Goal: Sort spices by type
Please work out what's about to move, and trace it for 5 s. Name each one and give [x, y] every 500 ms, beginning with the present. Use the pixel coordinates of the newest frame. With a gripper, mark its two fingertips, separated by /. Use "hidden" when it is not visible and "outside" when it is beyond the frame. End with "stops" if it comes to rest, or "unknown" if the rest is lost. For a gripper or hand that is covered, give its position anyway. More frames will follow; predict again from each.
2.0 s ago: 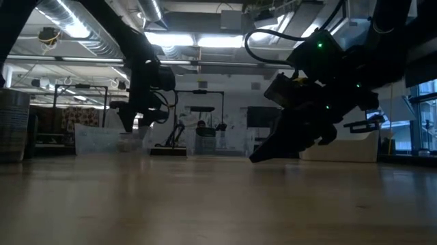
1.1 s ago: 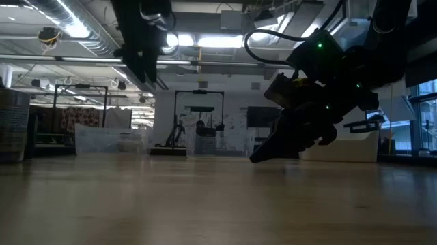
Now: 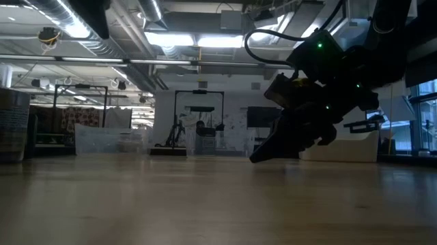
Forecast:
dark rectangular spice tin: hidden hidden hidden hidden hidden hidden hidden hidden [3, 128] [158, 97] [221, 76]
robot's left gripper: [108, 38]/[103, 25] [144, 31]/[138, 15] [71, 39]/[34, 6] outside outside outside outside outside outside [158, 88]/[159, 85] [215, 67]/[220, 65]
robot's right gripper: [250, 160]/[250, 160] [250, 160]/[250, 160] [251, 161]/[251, 161] [252, 163]/[252, 163] [253, 165]/[253, 165] [254, 165]/[253, 165] [254, 165]/[253, 165] [254, 165]/[253, 165] [254, 166]/[254, 166] [251, 163]/[251, 163] [243, 154]/[243, 154]

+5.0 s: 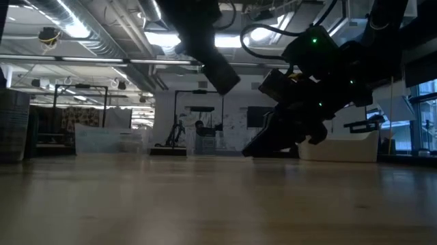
dark rectangular spice tin: [221, 76] [217, 100] [214, 124] [216, 134] [217, 143] stops
robot's left gripper: [215, 67]/[220, 65] [217, 85]/[221, 84] [212, 116]/[217, 117] [212, 131]/[216, 132] [209, 129]/[217, 131] [211, 97]/[219, 97] [173, 44]/[181, 42] [124, 28]/[133, 23] [93, 57]/[103, 58] [61, 85]/[73, 91] [44, 99]/[56, 106]

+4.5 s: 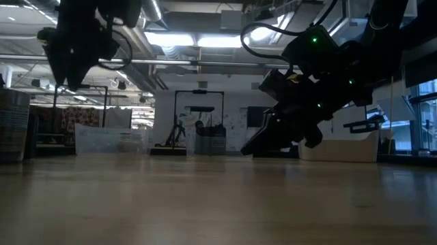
dark rectangular spice tin: [25, 136] [25, 136] [25, 136] [25, 136] [26, 136] [26, 137] [30, 137] [54, 137] [75, 137] [81, 137] [84, 137]
robot's left gripper: [61, 85]/[73, 91] [44, 99]/[56, 106] [25, 114]/[40, 122] [41, 123]/[56, 128] [70, 119]/[84, 120] [35, 101]/[49, 105] [30, 112]/[44, 117] [53, 118]/[69, 119] [101, 99]/[105, 93] [93, 117]/[73, 115] [95, 130]/[85, 130]

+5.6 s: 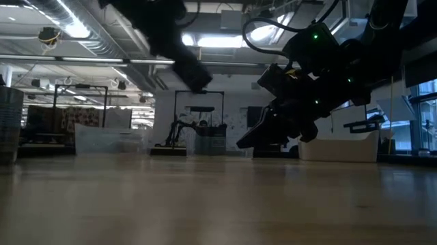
dark rectangular spice tin: [192, 73] [223, 85] [230, 116] [234, 136] [234, 142] stops
robot's left gripper: [191, 66]/[193, 63] [222, 77]/[226, 75] [230, 108]/[236, 107] [230, 125]/[236, 124] [226, 115]/[235, 114] [198, 74]/[204, 69] [153, 50]/[156, 42] [96, 58]/[96, 47] [82, 72]/[83, 65] [28, 83]/[25, 85] [17, 90]/[9, 94]

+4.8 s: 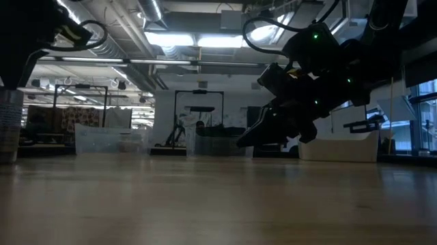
clear jar of brown spice: [4, 125] [4, 125] [2, 125] [5, 123] [41, 106] [112, 85] [168, 83] [225, 104] [244, 121] [246, 132] [241, 136]
robot's left gripper: [20, 86]/[10, 89] [8, 85]/[0, 92] outside outside [24, 103]/[21, 102] [101, 89]/[106, 79] [156, 89]/[163, 78] [209, 107]/[216, 100] [231, 122]/[237, 116] [246, 112]/[253, 106] [238, 123]/[244, 118]
robot's right gripper: [236, 144]/[236, 144] [236, 143]/[236, 143] [236, 143]/[236, 143] [236, 143]/[236, 143] [263, 126]/[263, 126] [298, 120]/[298, 120] [294, 109]/[294, 109] [272, 105]/[272, 105] [272, 130]/[272, 131] [273, 142]/[273, 142] [269, 137]/[269, 137]

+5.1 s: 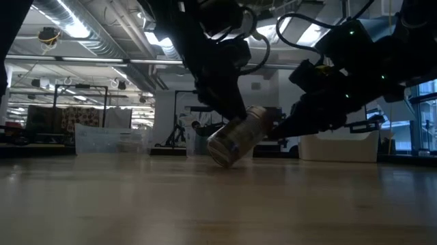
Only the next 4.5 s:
robot's left gripper: [239, 122]/[244, 118] [238, 122]/[244, 118] [236, 123]/[241, 119] [233, 122]/[239, 118] [232, 122]/[240, 118] [236, 121]/[248, 115] [226, 122]/[236, 117] [197, 115]/[201, 113] [172, 157]/[172, 166] [178, 159]/[178, 167]
robot's right gripper: [267, 136]/[267, 136] [265, 133]/[265, 133] [261, 130]/[261, 130] [260, 126]/[260, 126] [260, 124]/[260, 124] [252, 107]/[252, 107] [256, 117]/[256, 117] [262, 99]/[262, 99] [234, 87]/[237, 91] [226, 108]/[233, 113]

